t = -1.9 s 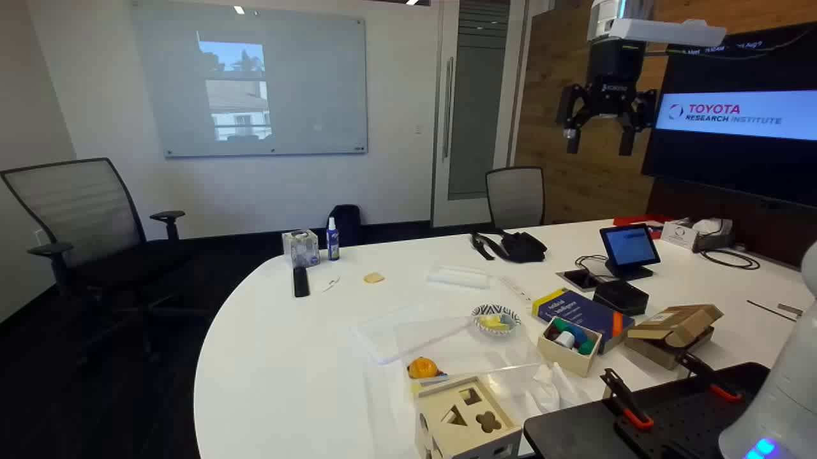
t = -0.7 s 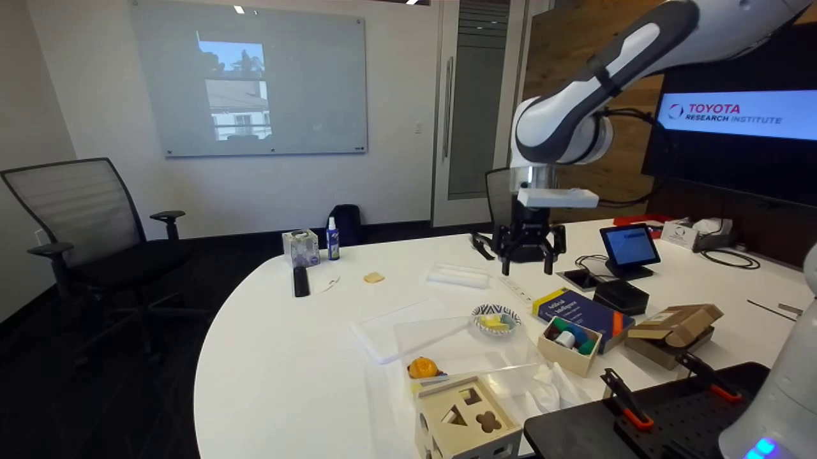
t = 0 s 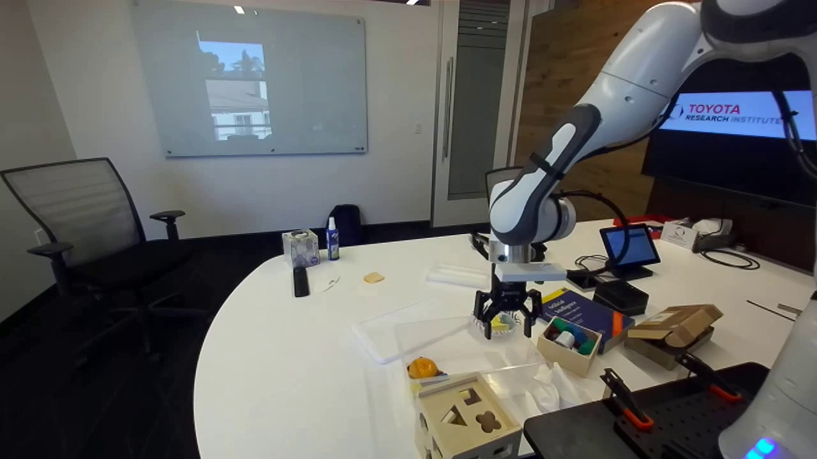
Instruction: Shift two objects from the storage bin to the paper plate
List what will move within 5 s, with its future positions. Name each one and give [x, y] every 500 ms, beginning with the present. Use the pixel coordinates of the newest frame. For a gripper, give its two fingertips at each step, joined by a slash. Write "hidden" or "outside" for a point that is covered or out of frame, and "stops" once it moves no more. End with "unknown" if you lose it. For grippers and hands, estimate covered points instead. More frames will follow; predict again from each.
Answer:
yellow block: hidden hidden hidden hidden hidden hidden [472, 351] [480, 315] [484, 294] [487, 303] [488, 313]
gripper: [525, 335]/[489, 337] [503, 360]/[468, 363] [487, 383]/[453, 388] [482, 389]/[454, 394] [471, 392]/[458, 394] [470, 390]/[458, 391] [480, 356]/[468, 358] [485, 318]/[473, 318] [489, 295]/[478, 294] [492, 312]/[481, 310] [494, 318]/[480, 316]

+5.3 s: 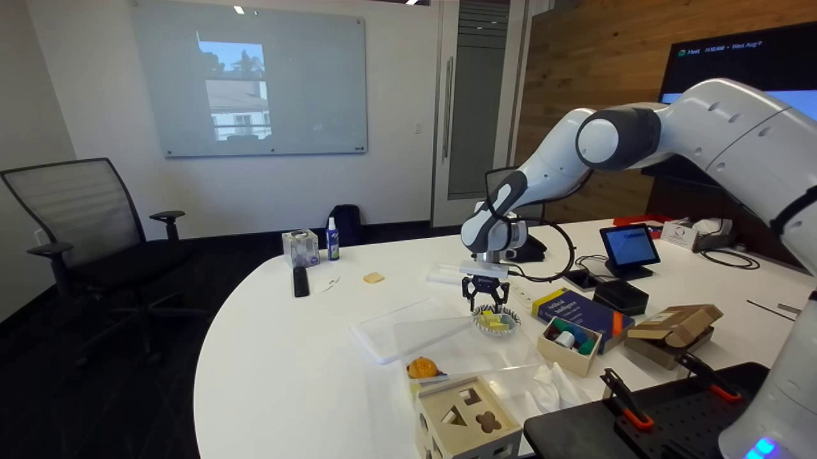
orange toy bun: [423, 368] [423, 368] [423, 368] [423, 368] [423, 368] [423, 368] [425, 368] [427, 361] [442, 332] [460, 306] [484, 296]
gripper: [495, 313]/[473, 309] [475, 300]/[446, 295] [459, 306]/[425, 302] [460, 339]/[425, 337] [461, 358]/[427, 358] [446, 362]/[414, 361] [438, 367]/[411, 366] [438, 366]/[411, 365] [449, 346]/[421, 346] [474, 303]/[448, 299] [497, 296]/[474, 290]

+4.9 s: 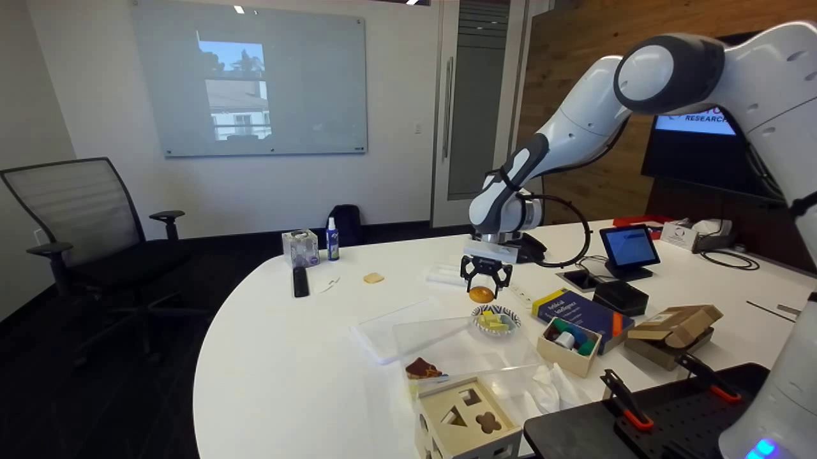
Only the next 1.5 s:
orange toy bun: [481, 295] [490, 301] [488, 310] [488, 314]
gripper: [494, 296]/[470, 290] [502, 301]/[480, 294] [501, 306]/[474, 298] [511, 286]/[482, 281]

